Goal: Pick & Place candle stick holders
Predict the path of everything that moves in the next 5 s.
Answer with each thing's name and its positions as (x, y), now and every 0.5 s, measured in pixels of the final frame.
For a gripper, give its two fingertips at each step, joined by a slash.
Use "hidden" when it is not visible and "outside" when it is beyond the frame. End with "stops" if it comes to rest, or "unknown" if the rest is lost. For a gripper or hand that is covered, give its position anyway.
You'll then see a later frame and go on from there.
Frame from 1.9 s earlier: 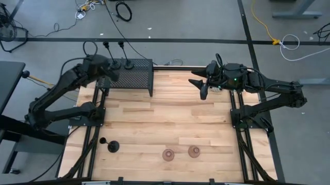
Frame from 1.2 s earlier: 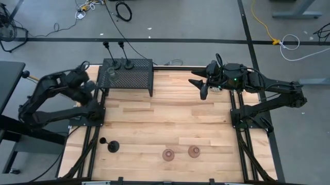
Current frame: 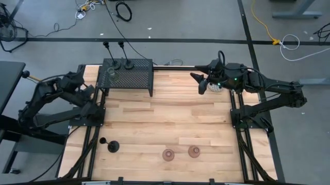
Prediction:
black metal candlestick holder: (110, 145) (110, 145) (110, 145) (110, 145) (110, 145) (110, 145) (110, 145) (114, 145) (120, 147) (117, 149) (117, 149)
robot's left gripper: (103, 111)/(103, 113) (114, 116)/(113, 118) (108, 127)/(108, 130) (102, 137)/(102, 141) (99, 143)/(99, 147) (103, 146)/(103, 152) (108, 142)/(109, 148) (110, 142)/(111, 145) (112, 142)/(112, 142) (107, 145)/(107, 146) (109, 151)/(109, 151)

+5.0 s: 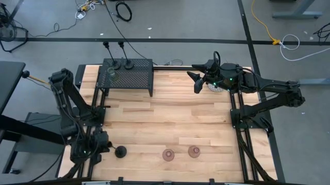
black metal candlestick holder: (117, 149) (117, 149) (117, 149) (117, 150) (120, 148) (129, 134) (143, 107) (164, 89) (183, 80) (183, 82) (172, 77)
robot's left gripper: (109, 151)/(109, 151) (112, 148)/(113, 154) (117, 142)/(118, 150) (120, 142)/(120, 145) (120, 141)/(121, 144) (128, 126)/(129, 129) (140, 98)/(141, 101) (161, 78)/(162, 81) (183, 69)/(184, 72) (185, 72)/(186, 75) (182, 74)/(182, 77)
robot's right gripper: (187, 71)/(192, 66) (187, 71)/(191, 66) (187, 72)/(191, 66) (187, 72)/(191, 66) (186, 73)/(191, 67) (182, 78)/(186, 72) (181, 81)/(183, 75) (180, 82)/(183, 75) (180, 82)/(183, 75) (181, 80)/(184, 73) (174, 82)/(177, 75)

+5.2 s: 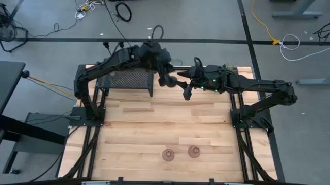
black metal candlestick holder: (168, 75) (151, 60) (139, 54) stops
robot's left gripper: (173, 68)/(174, 71) (157, 52)/(159, 55) (145, 45)/(147, 46) (143, 45)/(145, 47) (144, 47)/(146, 49) (144, 48)/(147, 51) (144, 49)/(147, 52) (141, 48)/(144, 51) (140, 41)/(143, 44) stops

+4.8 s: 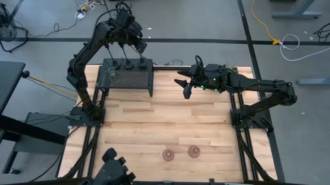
robot's left gripper: (141, 42)/(144, 44) (140, 42)/(144, 45) (140, 43)/(144, 46) (139, 40)/(144, 44) (134, 35)/(140, 39) (138, 70)/(139, 78) (140, 87)/(140, 95) (141, 89)/(140, 98) (141, 89)/(140, 98) (141, 87)/(141, 95) (141, 84)/(142, 92)
robot's right gripper: (174, 80)/(177, 73) (174, 80)/(177, 73) (174, 80)/(177, 73) (174, 80)/(177, 73) (174, 80)/(177, 73) (174, 80)/(178, 74) (173, 86)/(175, 79) (180, 118)/(180, 115) (192, 140)/(194, 137) (206, 146)/(207, 141) (203, 152)/(205, 149)

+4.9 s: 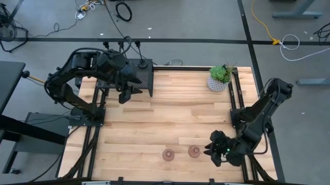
pink glass candlestick holder: (194, 152) (194, 152) (194, 152) (194, 151) (193, 151) (189, 148) (186, 145) (183, 142) (183, 138) (182, 133) (178, 132)
robot's right gripper: (204, 152)/(205, 148) (202, 155)/(203, 153) (199, 160)/(200, 158) (200, 163)/(201, 159) (194, 156)/(196, 152) (192, 149)/(193, 145) (187, 144)/(189, 139) (186, 140)/(188, 136) (184, 129)/(187, 125) (185, 135)/(188, 131) (181, 134)/(183, 129)

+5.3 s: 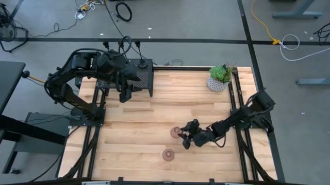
pink glass candlestick holder: (176, 133) (173, 134) (172, 134) (170, 133) (168, 129) (173, 114) (177, 103) (179, 100) (182, 97) stops
robot's left gripper: (140, 81)/(141, 90) (140, 80)/(141, 89) (140, 80)/(141, 89) (140, 80)/(141, 89) (140, 80)/(140, 89) (142, 79)/(143, 88) (152, 77)/(153, 86) (170, 87)/(170, 95) (172, 86)/(173, 95) (179, 89)/(180, 100) (185, 93)/(186, 103)
robot's right gripper: (178, 134)/(180, 130) (174, 137)/(176, 131) (168, 135)/(171, 128) (165, 132)/(166, 129) (160, 128)/(161, 125) (166, 110)/(167, 107) (176, 96)/(177, 93) (179, 93)/(181, 90) stops

